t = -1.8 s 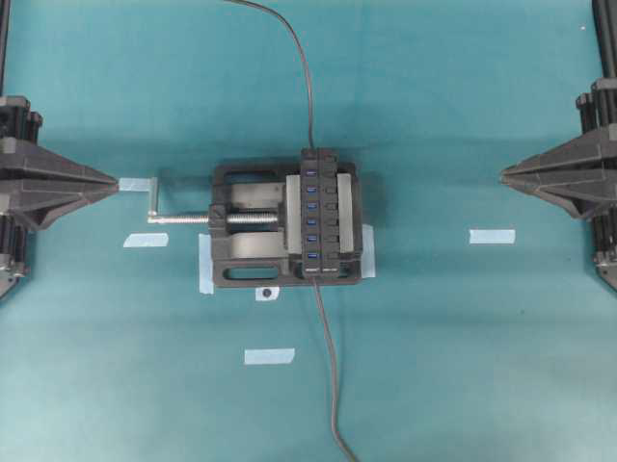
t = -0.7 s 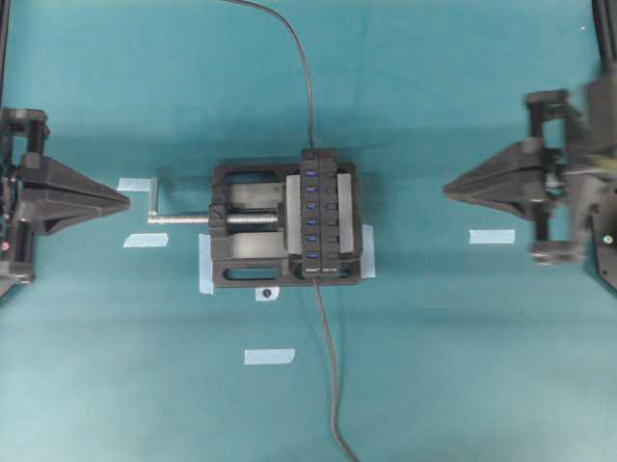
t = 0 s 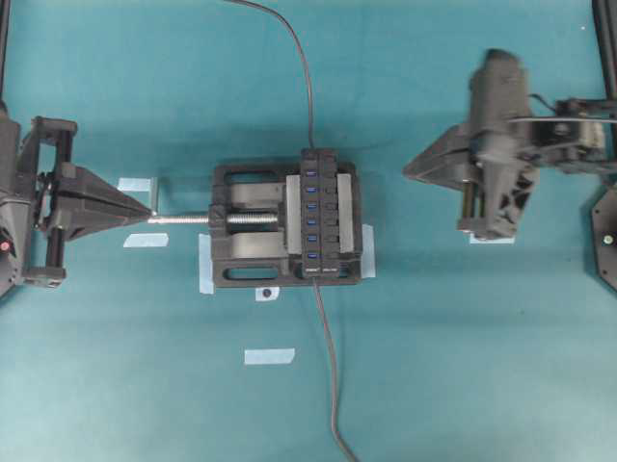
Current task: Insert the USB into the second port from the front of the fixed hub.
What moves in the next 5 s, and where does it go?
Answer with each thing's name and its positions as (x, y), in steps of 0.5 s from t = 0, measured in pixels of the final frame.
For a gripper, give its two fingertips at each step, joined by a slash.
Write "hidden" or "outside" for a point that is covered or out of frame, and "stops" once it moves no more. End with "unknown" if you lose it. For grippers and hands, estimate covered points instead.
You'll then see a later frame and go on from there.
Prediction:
robot's left gripper: (149, 204)/(149, 207) (158, 208)/(158, 211) stops
robot's right gripper: (404, 170)/(404, 170) (368, 145)/(368, 145) (343, 151)/(343, 151) (323, 150)/(323, 150) (322, 151)/(322, 151) (317, 152)/(317, 146) (313, 179)/(314, 121) (309, 177)/(311, 122) (305, 179)/(306, 125) stops

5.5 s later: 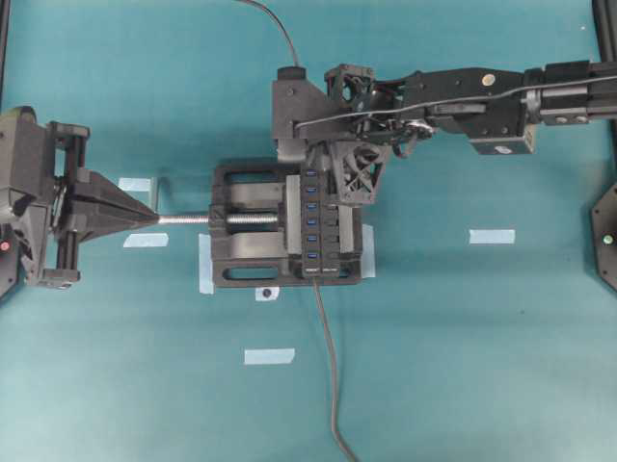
black USB plug with cable: (310, 152) (310, 152) (310, 150) (309, 152) (311, 165) (310, 185) (312, 211) (313, 218) (314, 226) (314, 231) (313, 232)
robot's right gripper: (305, 162)/(305, 145) (305, 156)/(305, 149) (301, 152)/(302, 145) (305, 154)/(305, 147) (302, 167)/(302, 160) (301, 191)/(302, 183) (307, 214)/(307, 207) (314, 227)/(315, 220) (313, 231)/(313, 224) (307, 232)/(308, 225) (307, 233)/(308, 226)

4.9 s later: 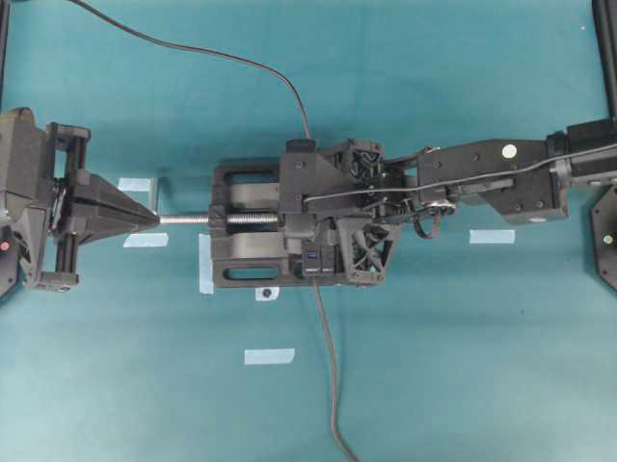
robot's right gripper: (307, 232)/(307, 226) (307, 232)/(307, 225) (305, 231)/(305, 225) (308, 234)/(308, 227) (306, 235)/(306, 228) (308, 236)/(308, 230) (307, 238)/(307, 232) (309, 240)/(309, 233) (312, 241)/(312, 234) (312, 241)/(312, 235) (309, 247)/(309, 230)

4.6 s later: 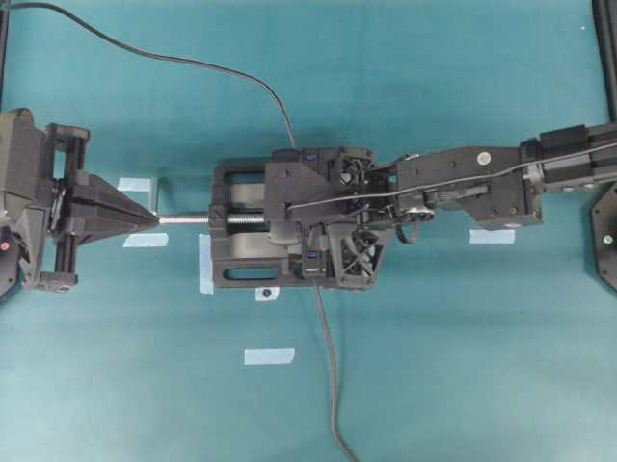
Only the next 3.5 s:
robot's right gripper: (311, 241)/(311, 235) (308, 256)/(309, 226) (306, 267)/(307, 214) (316, 265)/(317, 211) (327, 252)/(329, 196) (330, 247)/(332, 190) stops

